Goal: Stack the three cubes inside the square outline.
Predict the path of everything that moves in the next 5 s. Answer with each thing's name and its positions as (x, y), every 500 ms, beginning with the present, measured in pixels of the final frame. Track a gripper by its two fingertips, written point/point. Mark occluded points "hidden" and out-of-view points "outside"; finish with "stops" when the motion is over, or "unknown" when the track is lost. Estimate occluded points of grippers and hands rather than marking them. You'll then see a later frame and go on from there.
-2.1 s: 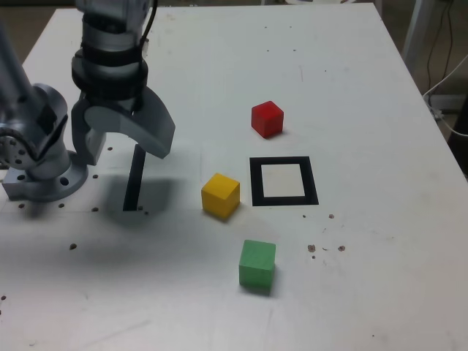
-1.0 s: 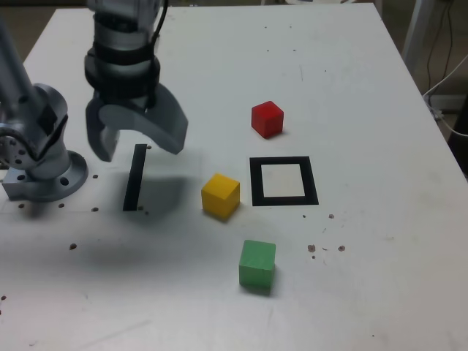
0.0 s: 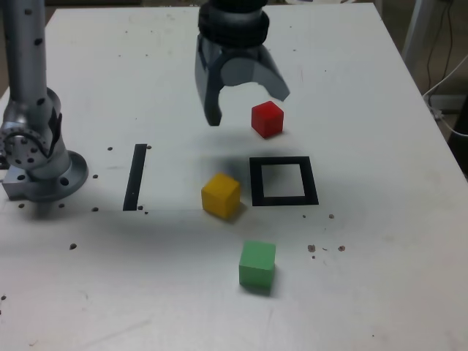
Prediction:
red cube: (268, 119) (268, 119) (268, 119) (266, 120) (260, 120) (256, 120) (260, 134) (266, 158) (277, 164) (282, 165) (286, 169)
gripper: (275, 115)/(215, 116) (286, 117)/(234, 115) (284, 128)/(241, 123) (264, 135)/(247, 132) (264, 133)/(250, 131) (262, 133)/(248, 131) (270, 151)/(254, 148) (274, 178)/(256, 174) (284, 180)/(266, 176) (293, 184)/(270, 178) (327, 189)/(267, 173)

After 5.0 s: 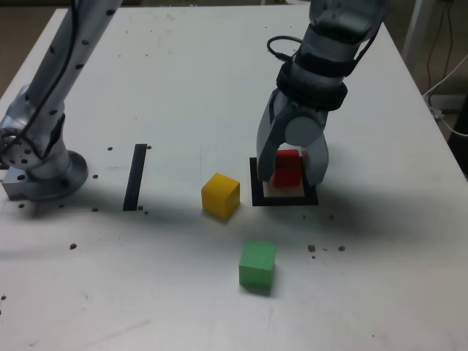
yellow cube: (221, 195) (221, 195) (221, 195) (221, 195) (221, 195) (220, 196) (216, 196) (219, 172) (268, 142) (287, 140) (289, 143)
gripper: (327, 189)/(267, 173) (322, 161)/(260, 147) (280, 151)/(214, 135) (259, 171)/(194, 149) (239, 204)/(184, 176) (221, 213)/(191, 197) (214, 214)/(198, 205) (222, 194)/(204, 185) (273, 163)/(254, 157) (290, 159)/(272, 154) (291, 162)/(273, 158)

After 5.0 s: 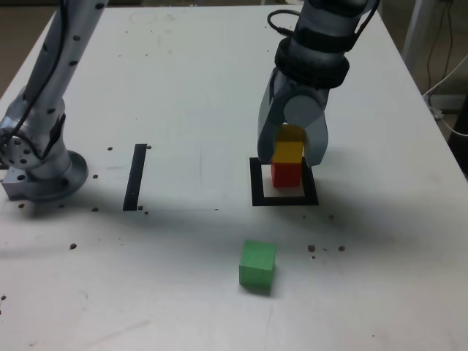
green cube: (257, 264) (257, 264) (257, 264) (257, 264) (257, 264) (257, 264) (257, 264) (254, 262) hidden hidden (275, 140)
gripper: (291, 162)/(273, 158) (297, 168)/(274, 162) (333, 177)/(271, 160) (331, 157)/(266, 142) (305, 180)/(232, 158) (280, 266)/(207, 233) (264, 306)/(208, 276) (234, 298)/(217, 288) (233, 296)/(216, 286) (227, 247)/(209, 238) (279, 171)/(261, 166)

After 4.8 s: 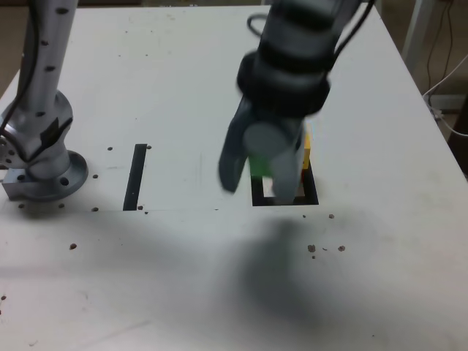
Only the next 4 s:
green cube: (266, 156) (289, 117) (292, 121) (295, 124) (298, 128) stops
gripper: (263, 194)/(244, 188) (291, 149)/(273, 145) (295, 152)/(278, 148) (332, 162)/(277, 149) (342, 165)/(272, 148) (317, 120)/(243, 107) (213, 127)/(144, 109) (176, 164)/(111, 148) (174, 174)/(111, 161)

